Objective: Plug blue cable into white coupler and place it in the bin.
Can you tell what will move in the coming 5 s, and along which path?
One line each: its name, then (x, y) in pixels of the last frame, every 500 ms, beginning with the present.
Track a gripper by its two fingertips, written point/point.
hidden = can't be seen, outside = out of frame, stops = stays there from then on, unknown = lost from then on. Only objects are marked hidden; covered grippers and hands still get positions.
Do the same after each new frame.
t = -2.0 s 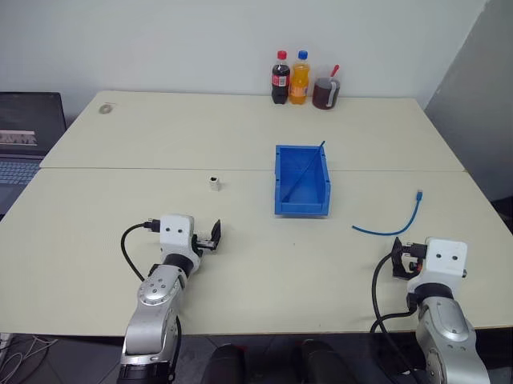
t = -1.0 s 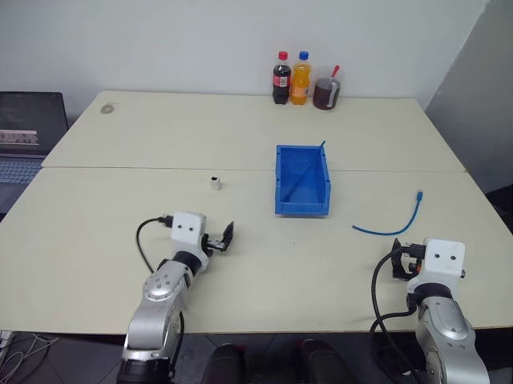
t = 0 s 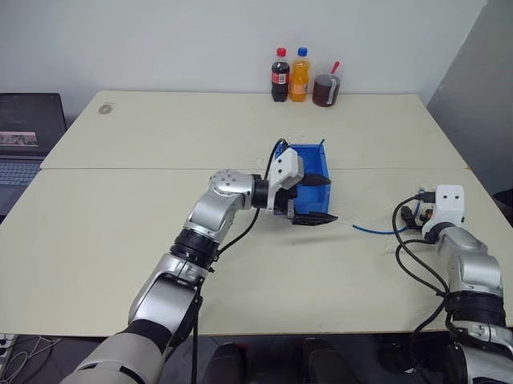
blue ethernet cable: (398, 227) (404, 226) (409, 224) (374, 231) (344, 245) (315, 260) (309, 262) (309, 262) (323, 236) (402, 189) (424, 180)
white coupler: hidden hidden hidden (200, 186) (209, 182) (219, 179) stops
left gripper: (332, 182)/(338, 218) (300, 186)/(308, 222) (268, 191)/(277, 226) (231, 213)/(246, 251) (219, 216)/(235, 252) (208, 218)/(224, 253) (238, 227)/(237, 260) (249, 237)/(246, 254) (260, 234)/(259, 239) (307, 217)/(306, 221) (321, 219)/(320, 222)
right gripper: (403, 206)/(434, 206) (393, 202)/(412, 201) (382, 198)/(390, 195) (336, 203)/(337, 197) (321, 223)/(325, 207) (306, 244)/(312, 216) (323, 255)/(341, 227) (336, 258)/(359, 236) (343, 251)/(363, 231) (343, 228)/(352, 217) (325, 226)/(330, 219)

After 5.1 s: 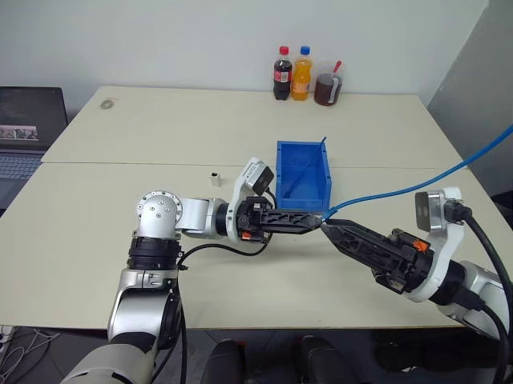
blue ethernet cable: (425, 181) (429, 183) (429, 176) (422, 159) (412, 139) (422, 135) (431, 140) (433, 142) (404, 152) (346, 186) (318, 216)
white coupler: (216, 179) (216, 179) (216, 179) (219, 178) (222, 177) (224, 177) hidden hidden (242, 212) (275, 257) (285, 258)
left gripper: (322, 220)/(321, 223) (325, 223)/(325, 226) (328, 219)/(327, 222) (280, 207)/(292, 211) (221, 193)/(248, 198) (205, 181)/(238, 186) (219, 174)/(244, 177) (220, 175)/(235, 178) (244, 209)/(253, 216) (286, 255)/(287, 267) (294, 254)/(297, 266)
right gripper: (321, 227)/(325, 220) (320, 215)/(322, 210) (323, 212)/(325, 209) (318, 198)/(321, 196) (314, 182)/(315, 180) (324, 173)/(325, 171) (333, 173)/(334, 171) (334, 174)/(335, 171) (316, 195)/(317, 191) (286, 238)/(289, 231) (279, 251)/(281, 243)

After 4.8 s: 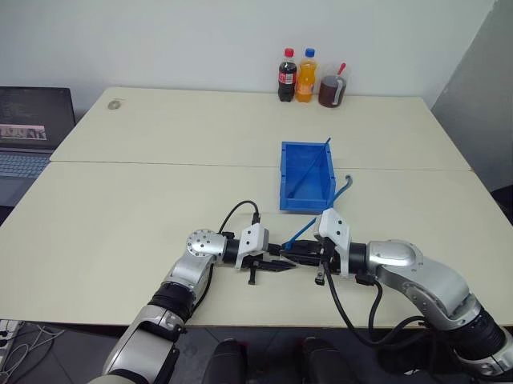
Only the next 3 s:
blue ethernet cable: (319, 214) (316, 217) (310, 219) (305, 221) (302, 222) (301, 222) (342, 161)
white coupler: (285, 258) (284, 258) (283, 259) (281, 259) (278, 259) (277, 259) (286, 218)
left gripper: (294, 254)/(297, 266) (294, 254)/(296, 266) (293, 254)/(295, 267) (291, 254)/(293, 267) (288, 254)/(290, 267) (286, 254)/(288, 268) (264, 215)/(267, 248)
right gripper: (280, 253)/(282, 245) (279, 250)/(280, 242) (278, 253)/(280, 246) (276, 255)/(278, 248) (273, 256)/(275, 249) (272, 256)/(273, 249) (286, 208)/(287, 203)

